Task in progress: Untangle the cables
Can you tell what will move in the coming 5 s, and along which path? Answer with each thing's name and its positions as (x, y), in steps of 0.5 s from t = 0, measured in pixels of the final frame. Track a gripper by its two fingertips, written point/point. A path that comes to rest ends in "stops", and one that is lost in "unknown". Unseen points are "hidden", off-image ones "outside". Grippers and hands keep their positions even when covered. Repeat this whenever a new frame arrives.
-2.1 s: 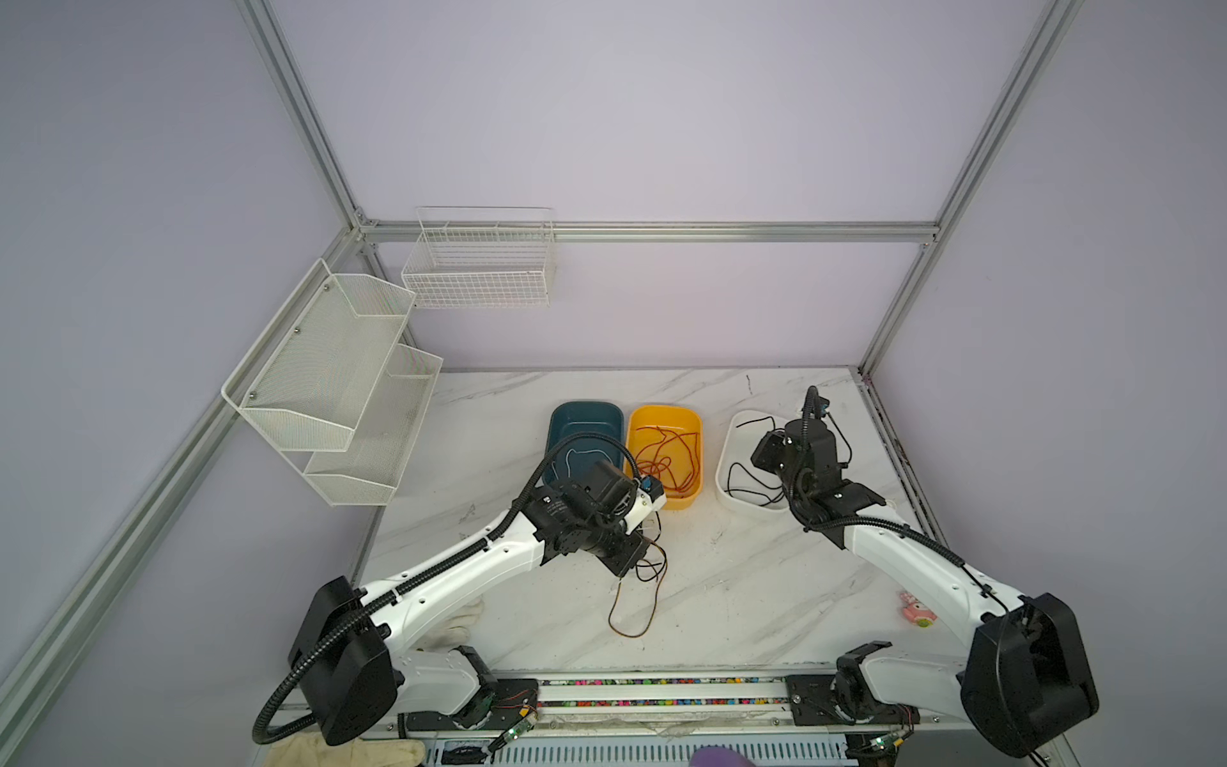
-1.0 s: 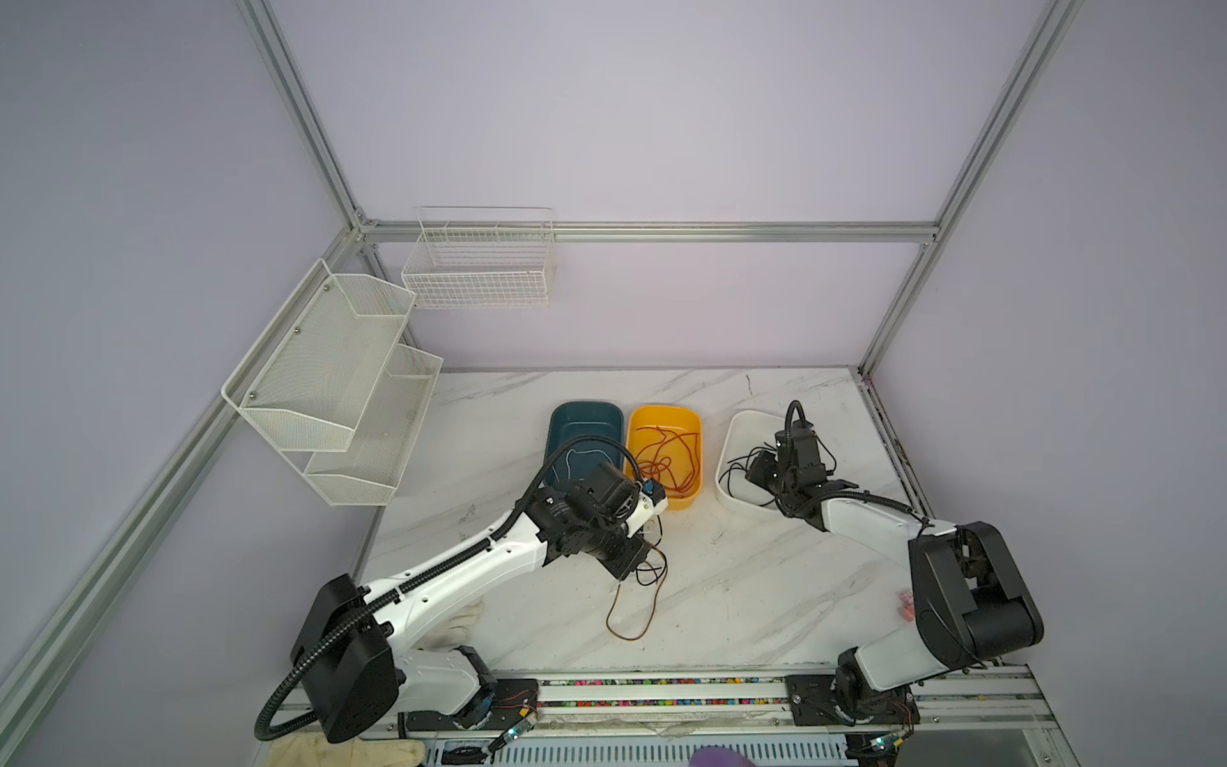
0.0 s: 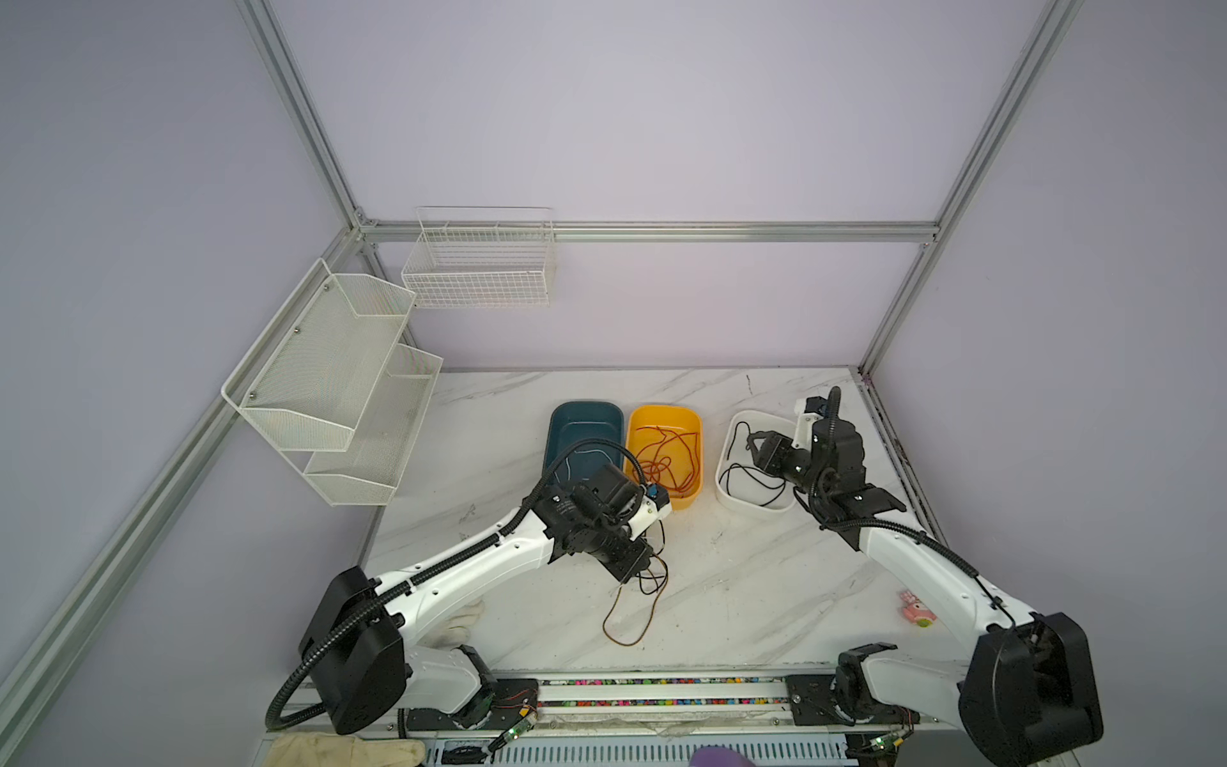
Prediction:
black cable: (644, 550) (641, 550) (637, 550) (631, 548) (629, 545) (628, 520) (644, 474) (655, 457) (661, 448) (681, 442) (733, 439)
black cable: (654, 573) (662, 583) (670, 593) (671, 594) (671, 594) (669, 589) (641, 549) (643, 533) (647, 531) (656, 541) (658, 543)
red cable: (633, 604) (633, 606) (633, 608) (633, 608) (633, 608) (632, 606) (627, 586) (627, 571) (630, 570) (634, 581) (635, 583)
robot's left gripper: (646, 564)/(649, 567) (647, 569)/(662, 583) (610, 530)/(636, 553) (546, 507)/(588, 527) (543, 504)/(586, 523) (544, 505)/(587, 524) (550, 507)/(593, 528) (598, 526)/(634, 553) (616, 523)/(644, 542) (638, 532)/(641, 533) (632, 534)/(635, 535)
robot's right gripper: (749, 438)/(767, 444) (694, 504)/(707, 500) (666, 546)/(680, 538) (625, 546)/(642, 542) (605, 536)/(621, 534) (603, 517)/(604, 517) (619, 463)/(621, 462) (631, 447)/(633, 446) (644, 439)/(646, 438) (667, 435)/(668, 433) (718, 416)/(720, 416)

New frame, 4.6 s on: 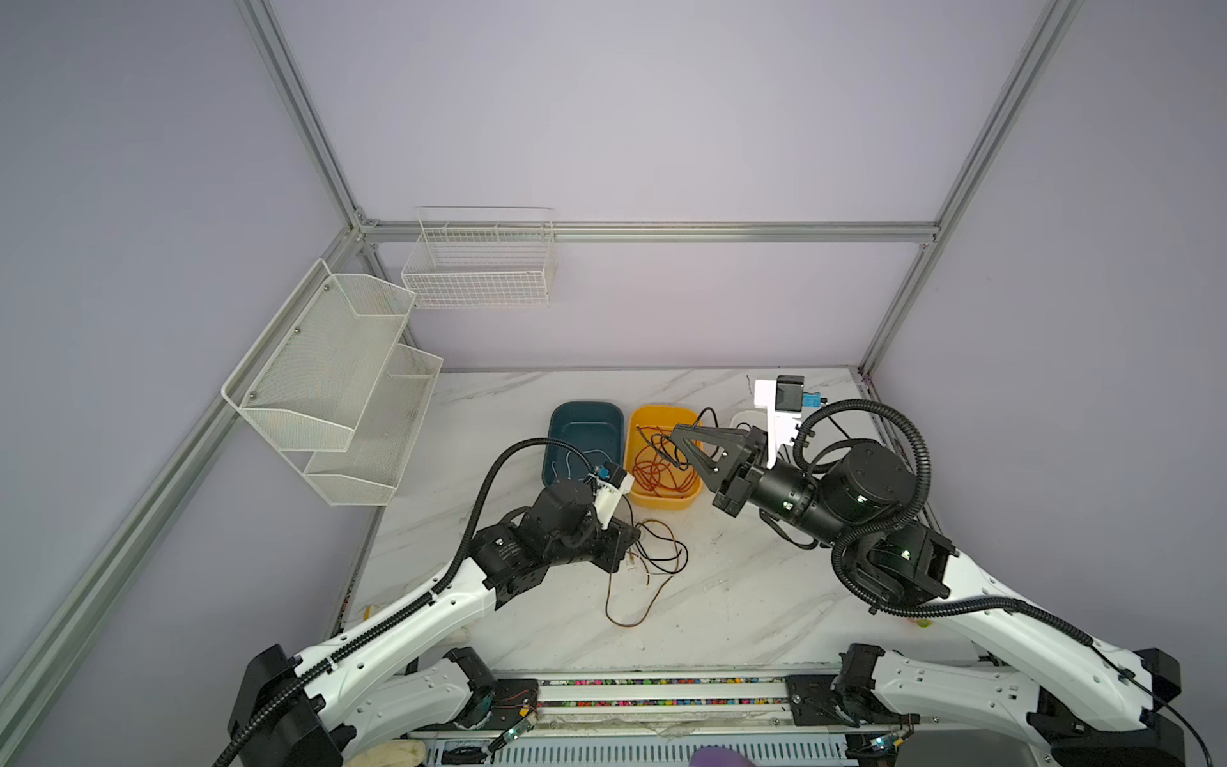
black cable: (684, 441) (740, 439) (771, 447) (767, 454) (765, 458) (763, 462) stops
robot's left gripper: (638, 533)/(639, 534) (628, 535)/(632, 537) (566, 527)/(596, 542) stops
robot's right gripper: (674, 432)/(675, 430) (723, 416)/(725, 416) (767, 414)/(769, 414) (759, 430)/(761, 430) (747, 447)/(749, 448) (746, 443)/(761, 450) (757, 439)/(778, 449) (697, 478)/(717, 479) (633, 546)/(653, 540) (626, 538)/(640, 536) (625, 535)/(639, 533)

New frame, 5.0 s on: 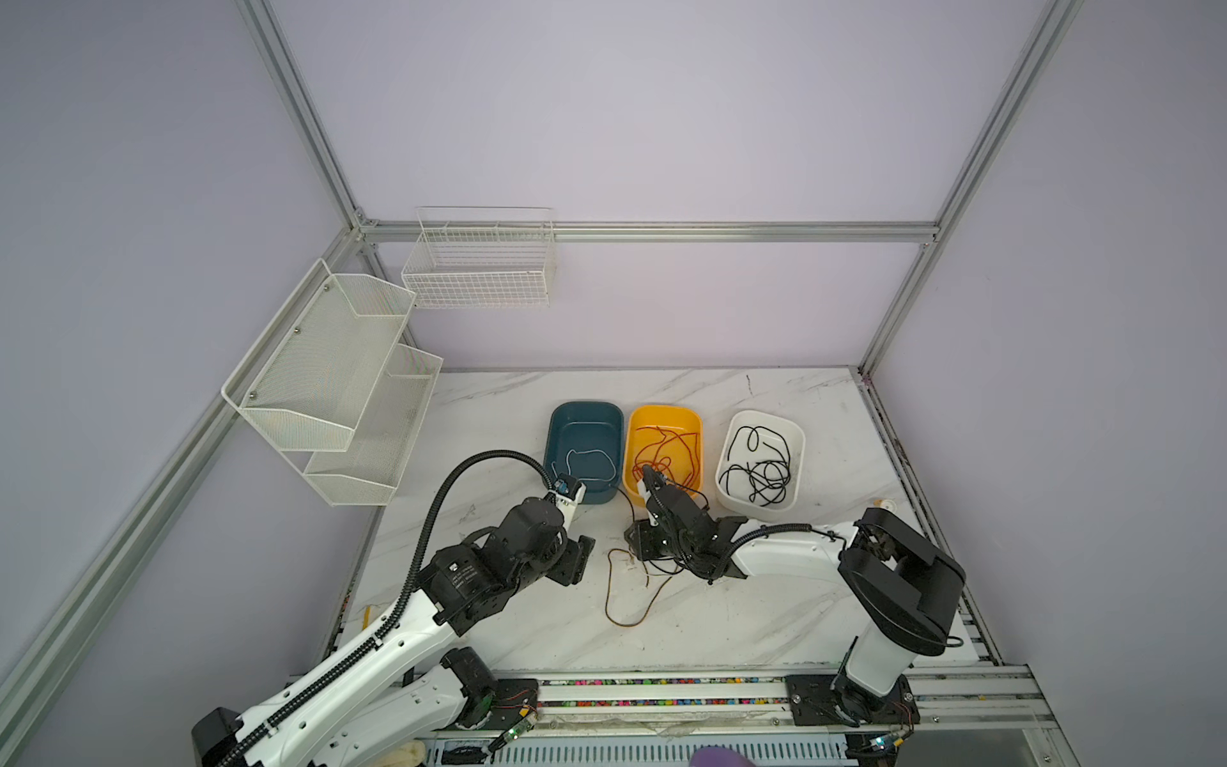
black cable: (658, 543) (658, 543) (650, 529) (644, 514) (650, 502) (649, 486) (649, 469) (648, 453) (663, 458) (724, 451) (759, 453)
red cable: (635, 583) (635, 583) (635, 579) (635, 560) (637, 548) (645, 543) (653, 537) (661, 531) (667, 543) (652, 546) (642, 548)
white cable: (650, 573) (650, 573) (650, 573) (648, 566) (650, 560) (658, 559) (665, 557) (673, 556) (684, 564) (672, 565) (665, 566)
robot's left gripper: (559, 527)/(593, 543) (560, 527)/(594, 543) (562, 529)/(596, 546) (575, 534)/(607, 553) (591, 531)/(622, 547) (621, 547)/(645, 562) (641, 535)/(663, 551) (656, 530)/(665, 537) (658, 531)/(659, 531) (634, 542)/(635, 543) (624, 546)/(625, 546)
robot's right gripper: (625, 535)/(639, 533) (629, 538)/(637, 537) (631, 519)/(633, 519) (626, 502)/(628, 501) (639, 487)/(640, 487) (648, 471)/(648, 470) (650, 464)/(650, 463) (652, 463)/(652, 463) (668, 456)/(668, 456) (734, 417)/(734, 417) (759, 431)/(760, 432)

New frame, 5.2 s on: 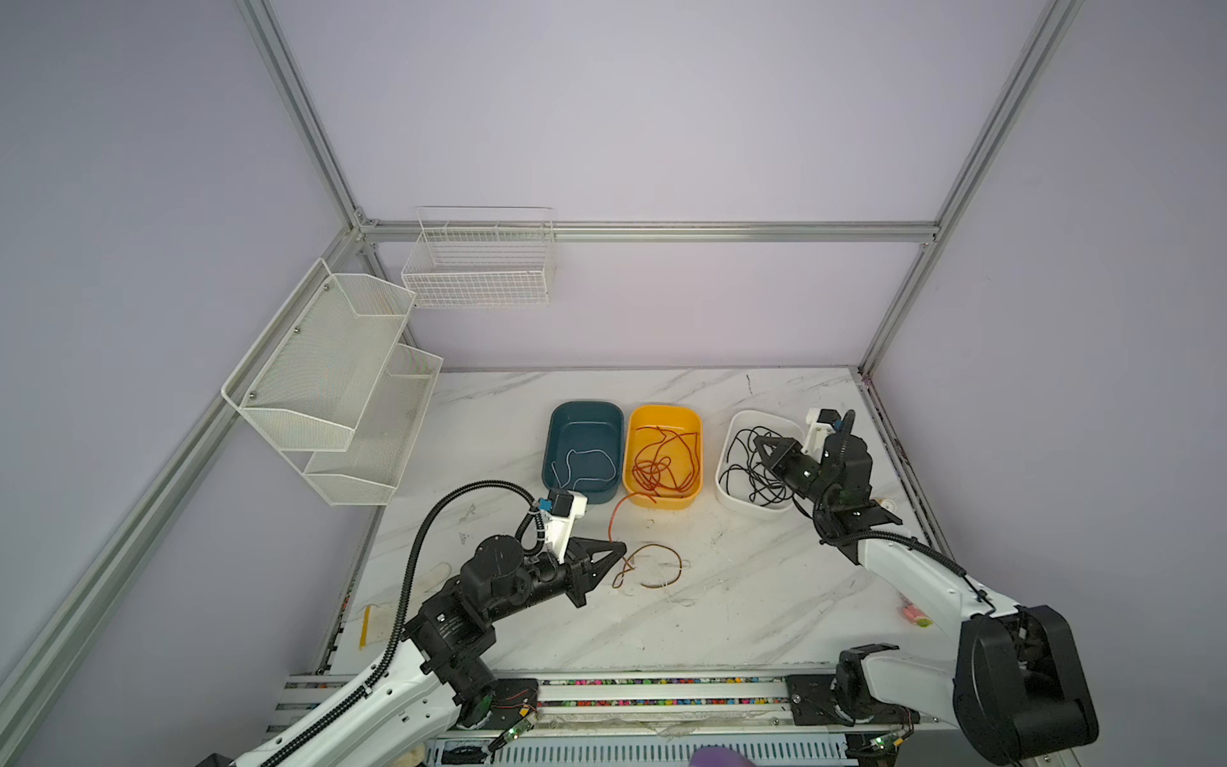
red cable: (642, 548) (644, 548) (647, 539) (652, 491) (658, 418) (658, 396) (658, 375) (660, 377) (664, 401) (668, 425) (666, 452)
white cable: (665, 566) (665, 566) (665, 562) (664, 538) (668, 503) (674, 505) (681, 507) (701, 498) (733, 480) (764, 461) (770, 449)
robot's left gripper: (624, 547)/(625, 548) (627, 548)/(627, 549) (633, 537)/(633, 537) (652, 462)/(653, 463) (662, 407)/(663, 407) (667, 393)/(669, 394) (659, 368)/(660, 369) (661, 320)/(662, 321) (667, 344)/(669, 344) (678, 401)/(679, 401) (671, 452)/(672, 452)
robot's right gripper: (757, 439)/(758, 440) (753, 451)/(754, 452) (765, 421)/(784, 431) (713, 452)/(730, 449) (677, 518)/(691, 506) (657, 513)/(672, 502) (660, 498)/(661, 497) (688, 555)/(689, 555) (740, 512)/(741, 511) (779, 459)/(779, 458) (779, 439)/(779, 438)

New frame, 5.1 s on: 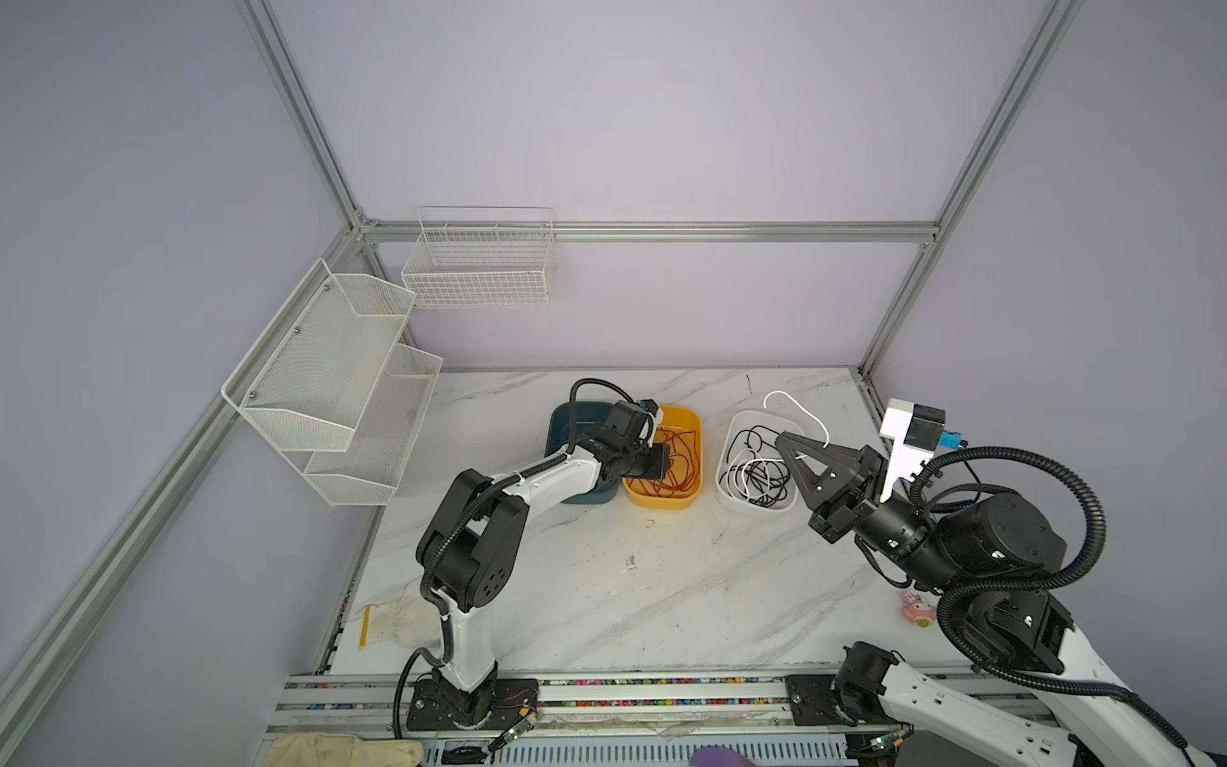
white cable: (769, 447) (758, 444) (706, 446) (621, 448) (589, 443) (583, 466) stops
robot's left gripper: (668, 463)/(670, 463) (645, 454)/(679, 458) (600, 386)/(647, 389) (487, 439)/(544, 434) (457, 497)/(515, 486) (464, 497)/(521, 486) (463, 491)/(519, 477) (438, 495)/(489, 479) (458, 495)/(505, 486) (457, 485)/(505, 475) (457, 483)/(505, 474)
robot's right gripper: (774, 439)/(775, 438) (763, 439)/(763, 438) (727, 433)/(728, 432) (598, 432)/(599, 431) (589, 428)/(590, 428) (594, 436)/(610, 432) (672, 423)/(720, 411) (782, 439)/(835, 450) (801, 458)/(849, 473) (792, 445)/(837, 454) (795, 435)/(840, 447)

